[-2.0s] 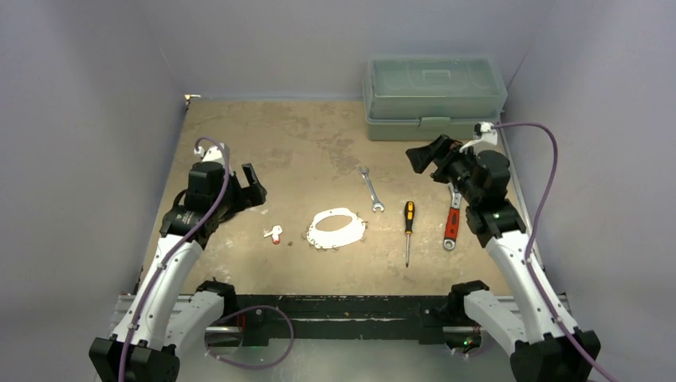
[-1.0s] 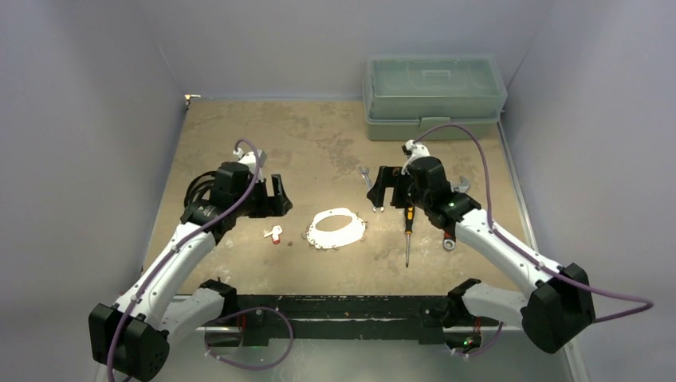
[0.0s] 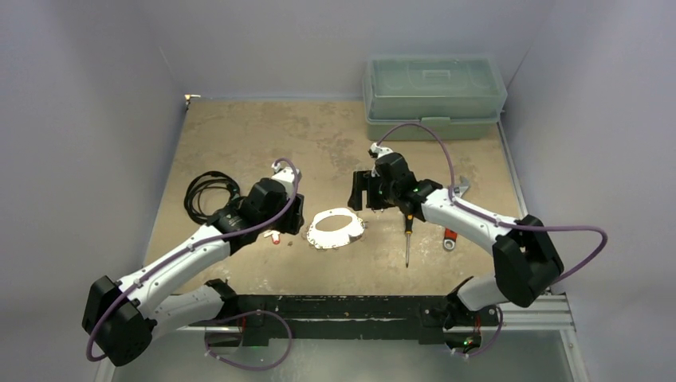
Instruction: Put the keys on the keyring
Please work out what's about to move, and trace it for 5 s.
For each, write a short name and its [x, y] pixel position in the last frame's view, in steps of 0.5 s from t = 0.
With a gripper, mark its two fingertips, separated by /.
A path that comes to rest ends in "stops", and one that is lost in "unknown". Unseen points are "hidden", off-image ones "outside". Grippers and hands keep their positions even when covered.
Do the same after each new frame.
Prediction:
metal ring plate with keyrings: [336, 228] [336, 228] [336, 228] [336, 228] [336, 228] [336, 228] [335, 228] [335, 225] [338, 214] [343, 202] [337, 208]
robot's left gripper: [288, 216]/[303, 221] [287, 217]/[299, 220] [284, 213]/[294, 216] [284, 212]/[294, 216] [284, 212]/[294, 216] [284, 213]/[294, 216] [285, 214]/[294, 217] [285, 211]/[294, 214] [294, 194]/[307, 203] [297, 165]/[319, 185] [325, 187]/[330, 208]
robot's right gripper: [349, 203]/[371, 200] [349, 210]/[363, 209] [352, 212]/[364, 211] [353, 212]/[364, 211] [354, 212]/[363, 211] [355, 214]/[360, 214] [357, 214]/[358, 214] [357, 212]/[357, 212] [352, 193]/[352, 193] [350, 185]/[350, 185] [346, 193]/[346, 193]

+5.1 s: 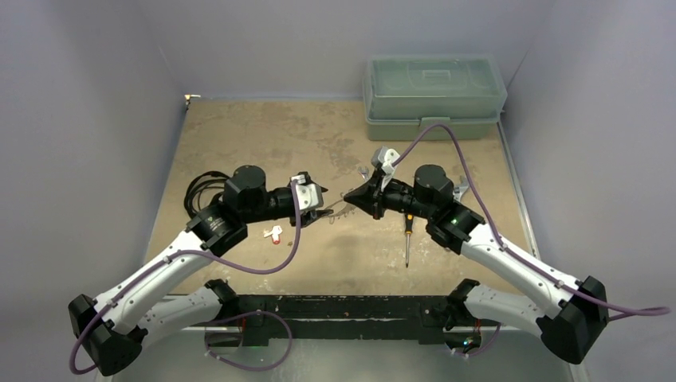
metal ring plate with keyrings: [336, 209] [339, 231] [340, 227] [337, 229] [338, 229] [338, 229] [339, 229] [340, 228] [340, 230] [341, 234] [341, 239]
robot's left gripper: [329, 191]/[333, 210] [333, 202]/[334, 213] [338, 212]/[338, 221] [340, 217]/[340, 221] [340, 218]/[340, 220] [337, 214]/[337, 216] [338, 215]/[338, 216] [338, 214]/[338, 216] [338, 215]/[338, 216] [338, 215]/[339, 216] [337, 208]/[339, 225]
robot's right gripper: [344, 196]/[344, 196] [342, 209]/[342, 209] [341, 214]/[341, 214] [341, 217]/[341, 217] [340, 222]/[342, 211] [346, 221]/[352, 197] [344, 221]/[347, 205] [341, 218]/[343, 211] [341, 218]/[342, 211] [339, 216]/[339, 214] [339, 217]/[339, 217]

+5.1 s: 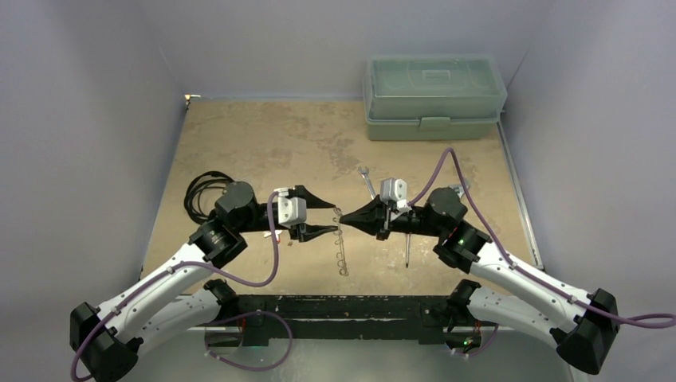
metal ring plate with keyrings: [341, 241] [342, 234] [343, 229] [343, 232] [343, 235] [341, 230] [339, 225] [336, 227] [331, 232] [332, 235] [336, 237]
robot's left gripper: [336, 207]/[338, 226] [333, 213]/[334, 225] [332, 212]/[333, 222] [335, 216]/[335, 221] [336, 217]/[336, 222] [336, 217]/[336, 218] [332, 210]/[332, 212] [328, 209]/[328, 211] [331, 213]/[331, 215] [331, 212]/[331, 214] [335, 217]/[335, 219]
robot's right gripper: [340, 218]/[340, 218] [342, 214]/[342, 214] [343, 213]/[343, 213] [340, 219]/[340, 219] [339, 220]/[339, 220] [337, 227]/[340, 210] [346, 217]/[349, 204] [338, 220]/[340, 211] [333, 219]/[333, 211] [344, 224]/[345, 211] [340, 223]/[341, 211]

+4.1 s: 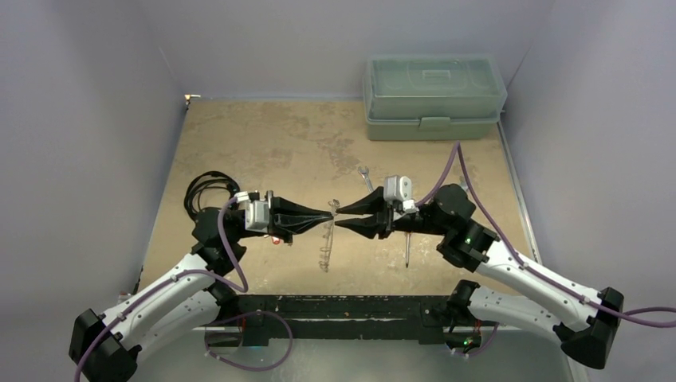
metal ring plate with keyrings: [328, 234] [333, 236] [337, 237] [341, 238] [339, 230] [337, 236] [337, 232] [339, 235] [341, 235] [347, 241] [352, 247]
robot's left gripper: [332, 213]/[332, 215] [333, 213]/[333, 215] [334, 217]/[334, 219] [335, 218]/[335, 220] [336, 218]/[336, 219] [337, 213]/[336, 222] [332, 196]/[333, 213] [332, 204]/[333, 215] [338, 212]/[337, 220] [341, 216]/[341, 219] [342, 219]/[342, 221]

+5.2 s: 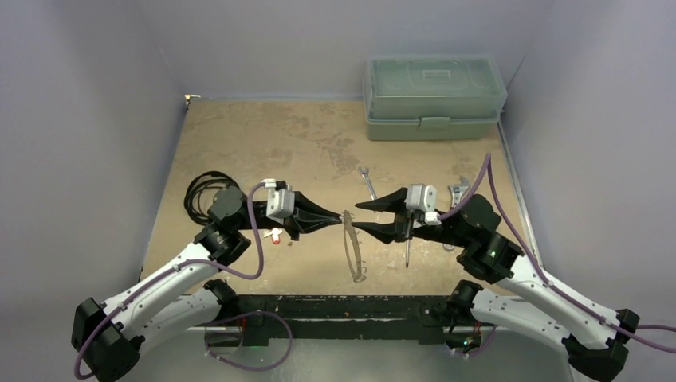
metal ring plate with keyrings: [354, 247] [350, 246] [344, 244] [335, 239] [335, 234] [337, 229] [342, 233] [341, 232] [339, 231] [341, 231] [344, 228]
robot's left gripper: [341, 217]/[341, 219] [336, 214]/[336, 216] [336, 212]/[336, 214] [336, 209]/[336, 211] [336, 204]/[336, 206] [336, 205]/[336, 206] [340, 202]/[340, 204] [343, 199]/[343, 201] [344, 201]/[344, 202] [345, 203]/[345, 204] [344, 197]/[345, 198]
robot's right gripper: [351, 221]/[354, 205] [350, 222]/[352, 211] [340, 223]/[341, 214] [339, 224]/[340, 215] [337, 222]/[338, 214] [338, 226]/[340, 209] [359, 200]/[371, 179] [356, 221]/[363, 199] [348, 235]/[351, 215] [346, 234]/[349, 216] [343, 226]/[351, 206]

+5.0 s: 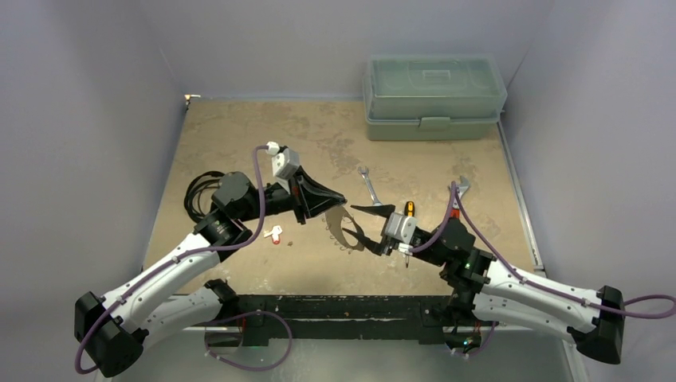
metal ring plate with keyrings: [344, 228] [345, 225] [345, 223] [344, 227] [342, 233] [345, 240] [348, 246] stops
robot's left gripper: [344, 196]/[345, 198] [344, 194]/[345, 195] [344, 194]/[345, 195] [344, 195]/[344, 196] [334, 185]/[342, 205] [325, 204]/[328, 228] [336, 217]/[335, 229] [340, 224]/[339, 233] [342, 225]/[341, 237] [343, 229]/[342, 235] [346, 236]/[345, 237]
robot's right gripper: [342, 227]/[350, 207] [341, 221]/[349, 207] [344, 211]/[348, 205] [344, 210]/[344, 208] [341, 216]/[342, 215] [340, 223]/[340, 222] [339, 233]/[339, 232] [338, 234]/[339, 232] [339, 234]/[339, 233] [339, 232]/[339, 231] [342, 238]/[342, 234]

